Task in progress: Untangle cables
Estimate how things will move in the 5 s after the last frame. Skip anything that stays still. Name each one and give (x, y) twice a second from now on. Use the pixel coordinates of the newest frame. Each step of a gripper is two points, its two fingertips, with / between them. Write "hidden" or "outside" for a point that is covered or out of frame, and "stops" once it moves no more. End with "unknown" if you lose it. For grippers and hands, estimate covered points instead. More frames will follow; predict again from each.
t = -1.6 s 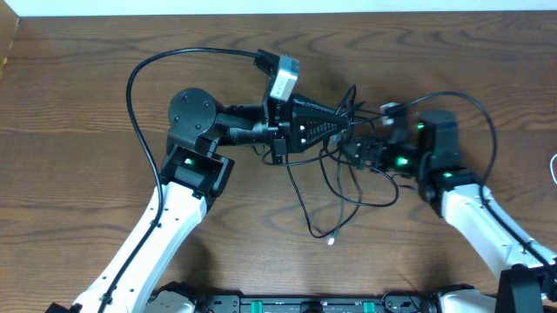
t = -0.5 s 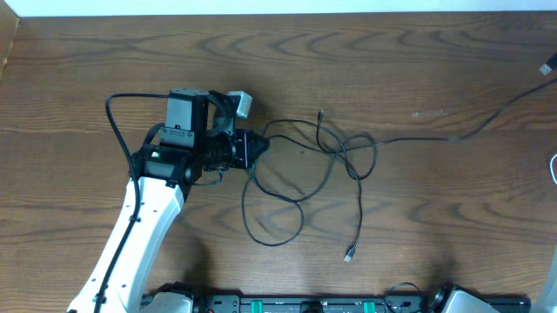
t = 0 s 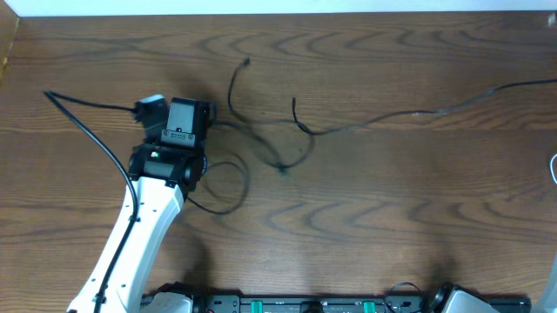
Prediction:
long black cable: (248, 148) (255, 144) (261, 141) (261, 141) (261, 141) (266, 141) (272, 141) (276, 142) stops
short black cable: (418, 111) (421, 114) (425, 117) (435, 109) (504, 58) (530, 81) (544, 81) (545, 73) (540, 111) (550, 101) (526, 111)
robot's left gripper: (155, 144)/(156, 144) (165, 142)/(166, 141) (177, 142)/(179, 141) (179, 142)/(180, 142) (179, 143)/(180, 142) (184, 145)/(186, 144) (206, 147)/(207, 146) (214, 148)/(215, 147) (215, 150)/(216, 149) stops
robot's right gripper: outside outside (436, 74)/(471, 92) (422, 137)/(438, 164) (545, 69)/(545, 69) outside outside outside outside outside (547, 65)/(520, 106)

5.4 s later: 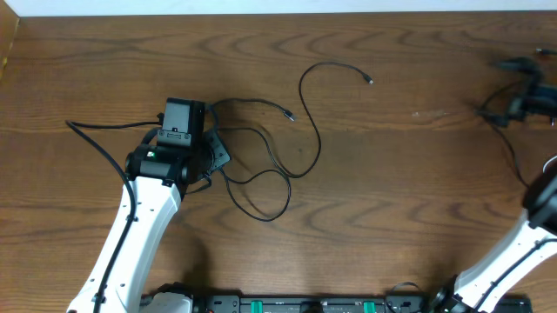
long black cable: (277, 144) (277, 144) (277, 144) (277, 144) (277, 144) (282, 128) (294, 87) (383, 87) (370, 88) (338, 99) (332, 98)
short black cable: (518, 117) (518, 117) (518, 117) (518, 119) (518, 122) hidden (534, 104) stops
white cable: (550, 169) hidden (550, 169) hidden hidden (549, 181) stops
robot's left gripper: (215, 154)/(217, 153) (215, 153)/(217, 153) (215, 153)/(217, 152) (215, 152)/(217, 151) (213, 151)/(215, 151) (214, 150)/(216, 149) (257, 49)/(259, 48) (397, 88)/(403, 88) (319, 132)/(355, 134) (232, 105)/(276, 98) (200, 112)/(245, 102)
robot's right gripper: (489, 66)/(473, 107) (472, 103)/(486, 122) (482, 121)/(527, 139) (491, 156)/(504, 160) (549, 58)/(549, 58) outside outside outside outside (348, 75)/(384, 69) (308, 127)/(341, 113)

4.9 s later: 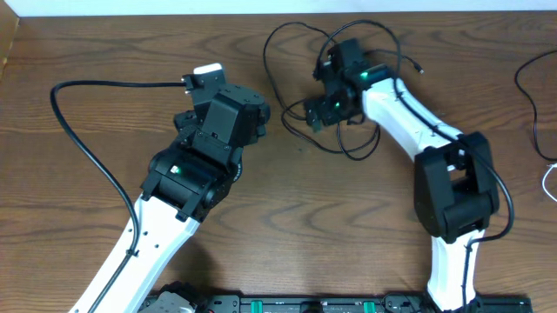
long black cable: (332, 97) (331, 99) (329, 100) (322, 103) (333, 81) (373, 57) (422, 42) (459, 36) (447, 61) (440, 76) (440, 76)
robot's right gripper: (309, 122)/(343, 109) (300, 143)/(328, 122) (299, 147)/(325, 128) (290, 171)/(309, 144) (307, 140)/(307, 140) (416, 61)/(416, 61) (517, 75)/(517, 75) (501, 16)/(501, 16) (397, 61)/(397, 61) (407, 84)/(448, 81) (481, 68)/(510, 90)

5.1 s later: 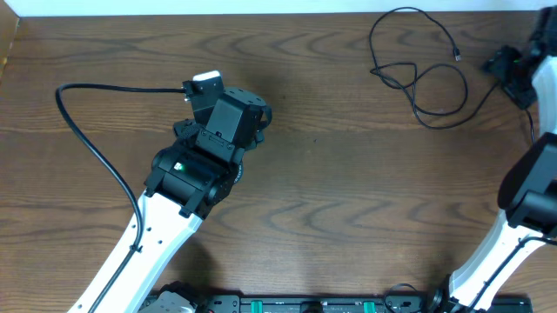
long black cable: (440, 76) (440, 76) (440, 76) (440, 76) (440, 76) (440, 76) (440, 76) (437, 74) (427, 70) (415, 69) (416, 68)
robot's left gripper: (198, 122)/(243, 111) (198, 122)/(243, 111) (198, 122)/(243, 111) (199, 123)/(244, 111) (229, 119)/(232, 118) (242, 121)/(243, 120) (270, 122)/(271, 121) (273, 124)/(274, 122) (269, 123)/(271, 121) (273, 128)/(275, 126) (260, 143)/(283, 134)
robot's right gripper: (496, 71)/(520, 97) (546, 93)/(553, 119) outside (528, 72)/(550, 99) (542, 94)/outside (555, 111)/outside outside outside (513, 46)/(513, 46) (431, 42)/(457, 43) outside

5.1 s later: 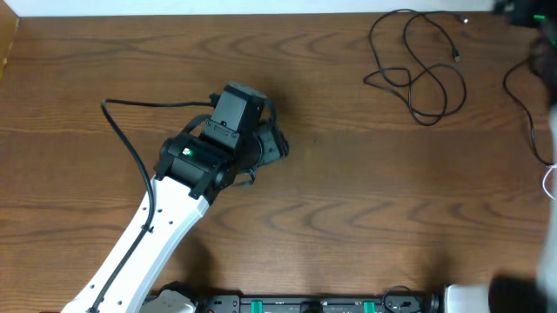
robot's left gripper: (255, 148)/(282, 139) (197, 132)/(240, 120) (127, 129)/(174, 104) (121, 130)/(169, 103) (120, 130)/(169, 103) (73, 156)/(120, 120) outside/(11, 208) outside outside outside (43, 272)/(81, 234)
robot's right gripper: outside outside (551, 282)/outside outside outside (503, 263)/outside (427, 168)/(477, 160) (413, 176)/(454, 174) stops

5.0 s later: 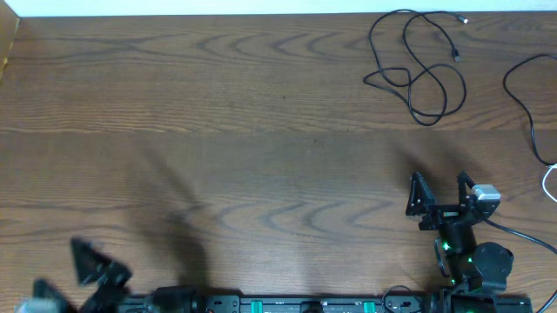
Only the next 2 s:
robot's left gripper: (43, 272)/(81, 234) (114, 208)/(151, 184) (152, 181)/(191, 173) (158, 178)/(199, 174) (158, 178)/(199, 174)

